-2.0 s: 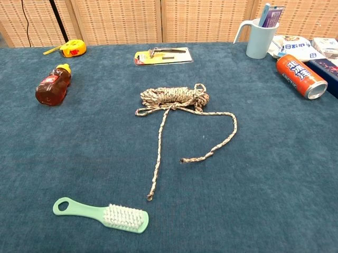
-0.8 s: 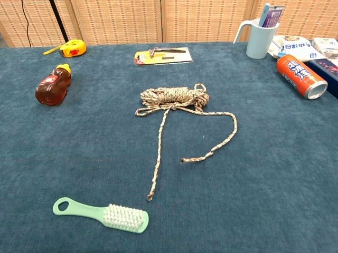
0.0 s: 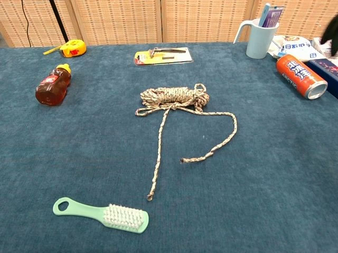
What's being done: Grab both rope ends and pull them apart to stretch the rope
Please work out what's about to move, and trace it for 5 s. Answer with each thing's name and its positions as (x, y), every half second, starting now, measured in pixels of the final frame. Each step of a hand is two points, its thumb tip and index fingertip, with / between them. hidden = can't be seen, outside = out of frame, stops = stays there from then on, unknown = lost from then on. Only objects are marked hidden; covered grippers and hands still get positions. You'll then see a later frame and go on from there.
right robot hand: (337, 74)/(333, 55) (278, 87)/(262, 70) (252, 108)/(239, 92) (238, 120)/(229, 112) (231, 132)/(222, 125) (231, 135)/(222, 129) (234, 137)/(230, 132) (233, 136)/(229, 132) (233, 136)/(230, 133) (232, 135)/(229, 133) (231, 132)/(228, 129)

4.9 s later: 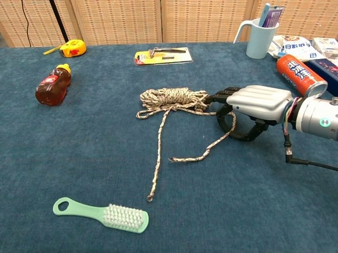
left robot hand: outside outside (0, 87)/(21, 69) (53, 111)/(70, 99) (97, 128)/(110, 123) (119, 139)/(131, 135) (140, 148)/(152, 143) (150, 153)/(162, 148) (153, 154)/(164, 150) (156, 155)/(166, 151) (159, 154)/(165, 153)
right robot hand: (231, 134)/(228, 131) (233, 124)/(230, 122) (235, 122)/(232, 120) (237, 124)/(234, 122) (239, 125)/(236, 123) (241, 125)/(238, 123) (246, 123)/(243, 121) (247, 122)/(245, 120) (248, 121)/(246, 119) stops

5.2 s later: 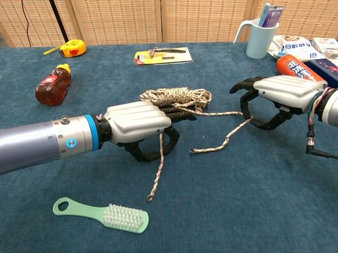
beige braided rope bundle: (183, 109) (183, 109) (182, 109) (182, 108) (181, 107) (177, 105) (172, 100) (166, 97) (159, 99) (160, 97) (158, 99)
left robot hand: (160, 154)/(164, 153) (159, 154)/(164, 152) (158, 154)/(162, 151) (157, 153)/(160, 151) (148, 145)/(151, 142) (116, 118)/(119, 114) (66, 87)/(69, 83) (35, 74)/(37, 69) outside outside (30, 46)/(36, 34)
right robot hand: (251, 120)/(248, 118) (250, 121)/(247, 119) (249, 121)/(247, 119) (250, 120)/(247, 118) (252, 118)/(249, 116) (260, 109)/(256, 107) (278, 94)/(275, 91) (309, 76)/(306, 73) (337, 63)/(337, 60) (332, 55)/(331, 52) (299, 50)/(290, 43)

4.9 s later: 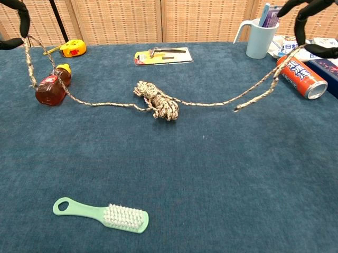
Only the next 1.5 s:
beige braided rope bundle: (157, 98) (159, 107) stops
left robot hand: (23, 41)/(24, 36) (58, 63)/(82, 26) (19, 69)/(45, 7) outside
right robot hand: (306, 47)/(302, 44) (270, 62)/(241, 39) (299, 63)/(274, 3) outside

